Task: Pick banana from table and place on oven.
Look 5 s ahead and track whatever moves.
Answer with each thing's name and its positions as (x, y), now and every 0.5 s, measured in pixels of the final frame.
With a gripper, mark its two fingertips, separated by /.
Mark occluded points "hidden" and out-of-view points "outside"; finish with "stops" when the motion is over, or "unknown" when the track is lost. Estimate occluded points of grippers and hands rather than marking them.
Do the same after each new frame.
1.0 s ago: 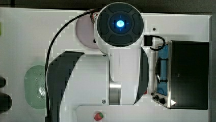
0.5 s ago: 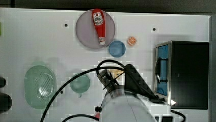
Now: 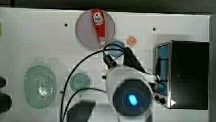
peeled toy banana: (114, 74) hidden (114, 74) hidden hidden hidden (128, 62) (161, 66) hidden hidden hidden
gripper: (123, 81)/(110, 62) (117, 84)/(109, 71) (117, 80)/(109, 68) (116, 79)/(112, 73) (113, 75)/(110, 70) (115, 76)/(112, 71) (130, 62)/(125, 54) (171, 70)/(168, 63) (196, 80)/(192, 74) (204, 82)/(195, 74) (203, 82)/(187, 69)

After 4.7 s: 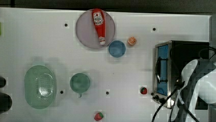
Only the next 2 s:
gripper: (206, 82)/(194, 71) (196, 81)/(181, 69) (165, 55)/(148, 41) (121, 66)/(103, 51) (133, 75)/(113, 55)

